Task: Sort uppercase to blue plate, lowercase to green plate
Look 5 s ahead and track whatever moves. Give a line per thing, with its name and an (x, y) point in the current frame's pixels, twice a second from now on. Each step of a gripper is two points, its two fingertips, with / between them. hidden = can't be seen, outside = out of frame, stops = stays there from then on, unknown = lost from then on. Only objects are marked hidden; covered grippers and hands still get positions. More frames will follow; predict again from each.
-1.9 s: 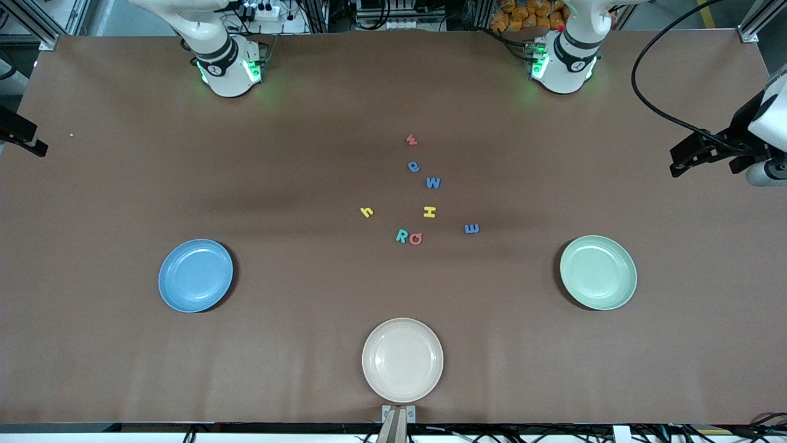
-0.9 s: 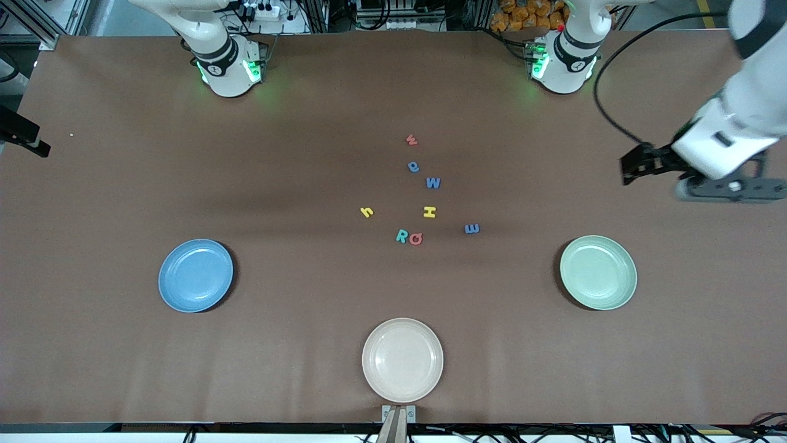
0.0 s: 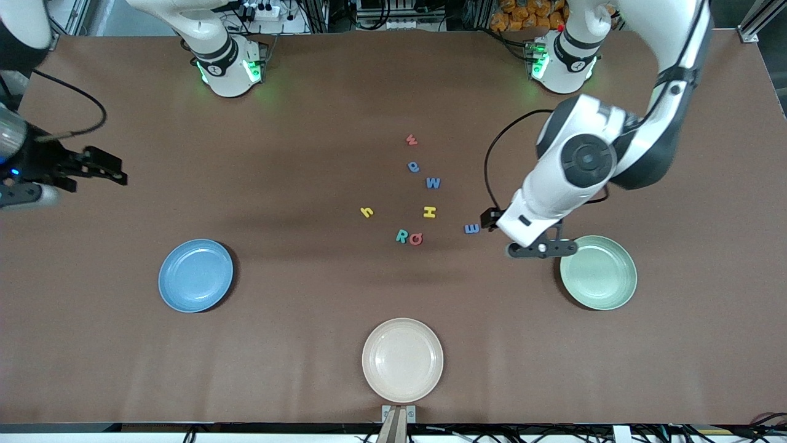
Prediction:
robot's left gripper: (490, 228)/(528, 226) (466, 222)/(500, 220) (459, 225)/(492, 222) (459, 230)/(491, 226) (462, 231)/(492, 228) (461, 231)/(490, 228) (462, 231)/(487, 228) (464, 232)/(482, 230) (468, 234)/(481, 233) (488, 249)/(502, 248) (525, 265)/(539, 265)
robot's right gripper: (82, 189)/(128, 183) (153, 211)/(195, 202) (228, 230)/(268, 221) (255, 241)/(293, 235) (282, 240)/(317, 235) (322, 235)/(356, 234) (340, 234)/(374, 235) (351, 232)/(383, 238) (367, 230)/(397, 238) (377, 230)/(406, 237) (380, 228)/(410, 234)

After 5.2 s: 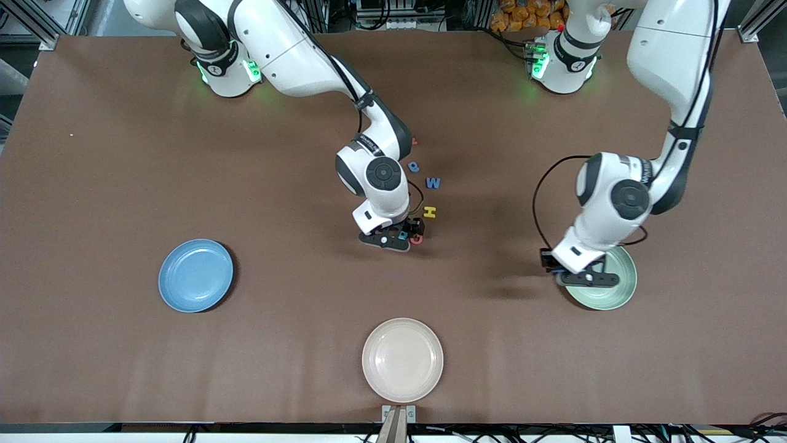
robot's left gripper: (549, 270)/(564, 271) (591, 273)/(606, 275) (589, 273)/(613, 277) (591, 273)/(626, 279) (593, 273)/(628, 280) (595, 270)/(632, 277) (604, 264)/(642, 272) (611, 262)/(650, 270) (611, 262)/(650, 270) (565, 255)/(605, 259) (497, 244)/(536, 247)
robot's right gripper: (381, 229)/(410, 234) (380, 229)/(410, 235) (378, 231)/(408, 238) (377, 232)/(407, 238) (377, 231)/(406, 237) (381, 233)/(404, 238) (389, 235)/(400, 238) (387, 240)/(396, 242) (362, 259)/(372, 262) (304, 277)/(314, 279) (254, 291)/(265, 291)

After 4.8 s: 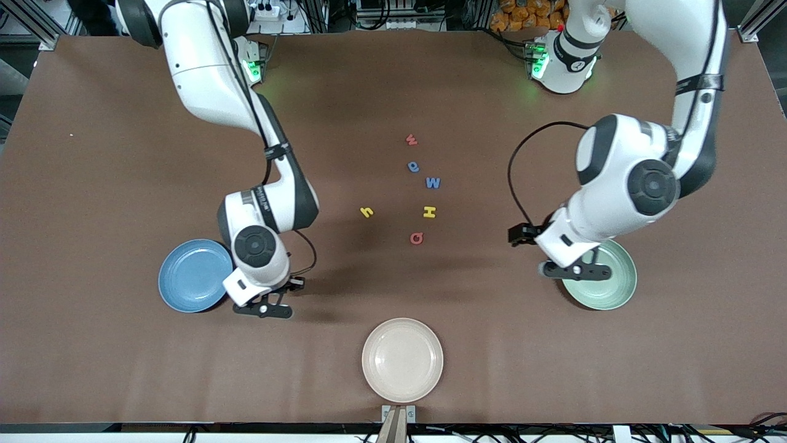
robot's left gripper: (513, 244)/(552, 246) (471, 244)/(508, 245) (429, 228)/(465, 225) (386, 223)/(418, 214) (361, 222)/(391, 211) (356, 224)/(379, 215) (356, 217)/(376, 208) (360, 215)/(379, 206) (363, 215)/(378, 208) (364, 215)/(374, 210) (367, 220)/(375, 216)
robot's right gripper: (271, 288)/(282, 289) (208, 291)/(219, 290) (187, 282)/(200, 280) (184, 281)/(217, 274) (217, 280)/(251, 274) (250, 272)/(285, 270) (213, 286)/(248, 283) stops

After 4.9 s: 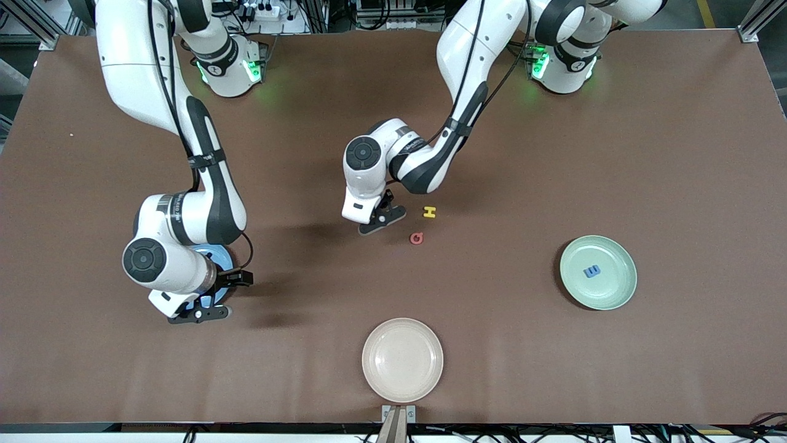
robot's left gripper: (365, 217)/(373, 213) (413, 244)/(423, 240) (553, 266)/(564, 265) (592, 277)/(603, 278) (590, 275)/(602, 277) (586, 277)/(618, 281) (586, 267)/(624, 272) (565, 253)/(603, 254) (571, 248)/(612, 248) (583, 243)/(624, 241) (585, 241)/(626, 239)
robot's right gripper: (211, 287)/(246, 283) (224, 284)/(259, 281) (277, 268)/(311, 270) (342, 245)/(374, 254) (385, 234)/(414, 245) (395, 232)/(424, 243) (399, 230)/(428, 240) (398, 231)/(428, 241) (399, 232)/(427, 241) (410, 236)/(422, 240) (406, 240)/(417, 243)

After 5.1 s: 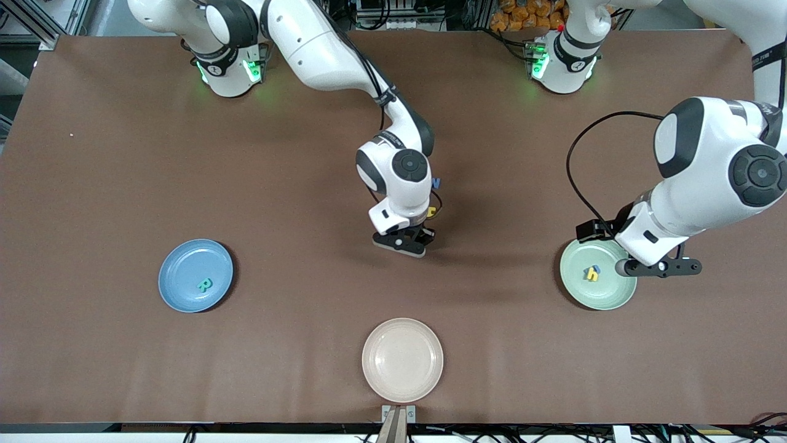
red letter Q: hidden hidden (269, 266) (244, 267) (201, 269) hidden hidden hidden hidden hidden hidden
robot's left gripper: (581, 240)/(623, 239) (534, 226)/(573, 222) (446, 208)/(481, 199) (397, 198)/(426, 183) (391, 183)/(417, 167) (396, 177)/(421, 161) (397, 171)/(423, 157) (402, 168)/(426, 156) (402, 169)/(425, 159) stops
robot's right gripper: (400, 243)/(412, 247) (356, 258)/(369, 261) (290, 263)/(304, 264) (221, 267)/(235, 266) (184, 266)/(198, 264) (160, 267)/(190, 261) (171, 271)/(207, 263) (209, 267)/(244, 261) (222, 263)/(256, 258) stops

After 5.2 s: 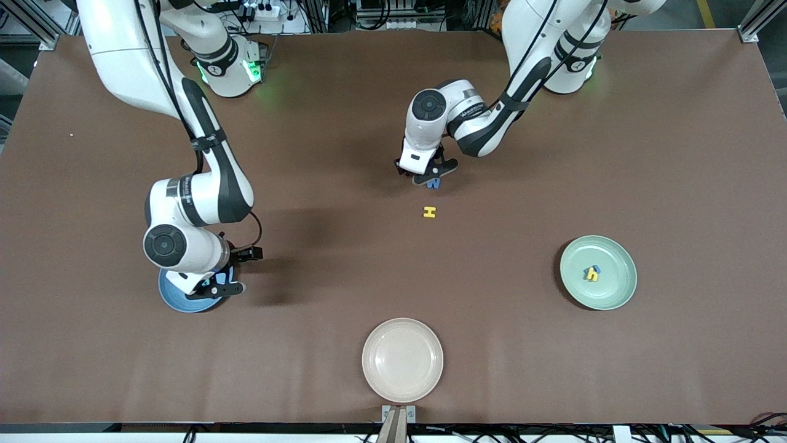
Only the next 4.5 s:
robot's left gripper: (406, 172)/(425, 164) (406, 172)/(423, 164) (408, 170)/(419, 165) (410, 176)/(417, 173) (448, 207)/(456, 203) (535, 247)/(545, 245) (613, 257)/(623, 258) (608, 264)/(634, 268) (630, 254)/(675, 260) (664, 217)/(715, 221)
robot's right gripper: (220, 261)/(254, 256) (221, 261)/(255, 256) (222, 260)/(255, 256) (222, 260)/(256, 256) (222, 261)/(256, 256) (225, 260)/(259, 255) (236, 257)/(269, 254) (288, 239)/(322, 241) (363, 220)/(395, 226) (411, 207)/(443, 211)

